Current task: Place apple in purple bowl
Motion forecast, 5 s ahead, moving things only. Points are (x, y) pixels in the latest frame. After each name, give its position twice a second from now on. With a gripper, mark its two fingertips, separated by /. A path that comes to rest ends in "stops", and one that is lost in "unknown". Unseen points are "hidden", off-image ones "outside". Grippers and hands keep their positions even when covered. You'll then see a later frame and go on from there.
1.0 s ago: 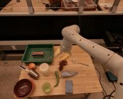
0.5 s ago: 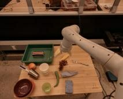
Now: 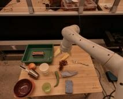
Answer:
robot's right gripper: (69, 56)/(56, 58) (69, 56)/(56, 58) (69, 56)/(56, 57) (62, 55)/(48, 55) (61, 55)/(48, 55) (54, 57)/(40, 57) (40, 61)/(24, 60) (33, 64)/(17, 64) (35, 64)/(21, 65) (36, 65)/(22, 66) (36, 65)/(23, 66)

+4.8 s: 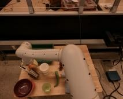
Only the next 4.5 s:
red-orange apple: (32, 66) (32, 67) (32, 66) (32, 65) (30, 69) (27, 74) (23, 79) (23, 81) (23, 82) (23, 83)
robot's right gripper: (36, 65)/(23, 66) (37, 66)/(24, 67) (36, 67)/(27, 68) (33, 66)/(31, 66) (30, 63)/(29, 63) (27, 73)/(26, 74) (22, 83)/(20, 84) (23, 81)/(13, 89) (28, 78)/(11, 89) (29, 77)/(13, 87)

